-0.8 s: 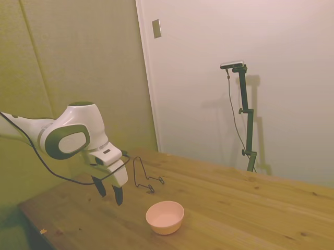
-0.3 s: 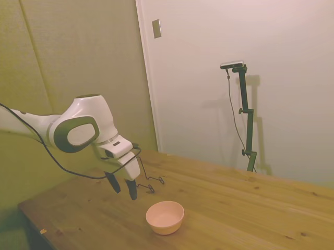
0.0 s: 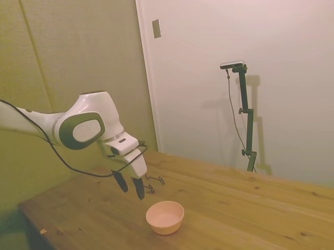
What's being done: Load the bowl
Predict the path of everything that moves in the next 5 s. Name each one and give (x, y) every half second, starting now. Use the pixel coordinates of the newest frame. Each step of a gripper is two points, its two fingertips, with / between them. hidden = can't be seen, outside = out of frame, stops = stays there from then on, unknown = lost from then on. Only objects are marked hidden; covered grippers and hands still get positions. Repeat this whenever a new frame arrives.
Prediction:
pink bowl: (165, 218) (165, 218) (166, 218) (167, 219) (168, 220) (176, 215) (172, 179) (160, 167) (150, 164) (148, 166) (147, 170)
robot gripper: (126, 192)/(141, 200) (138, 204)/(152, 213) (146, 209)/(156, 215) (155, 213)/(161, 217) (163, 218)/(165, 220) (165, 211)/(168, 212) (160, 175)/(162, 176) (149, 161)/(151, 162) (139, 156)/(140, 157) (137, 157)/(138, 158) (136, 161)/(137, 162)

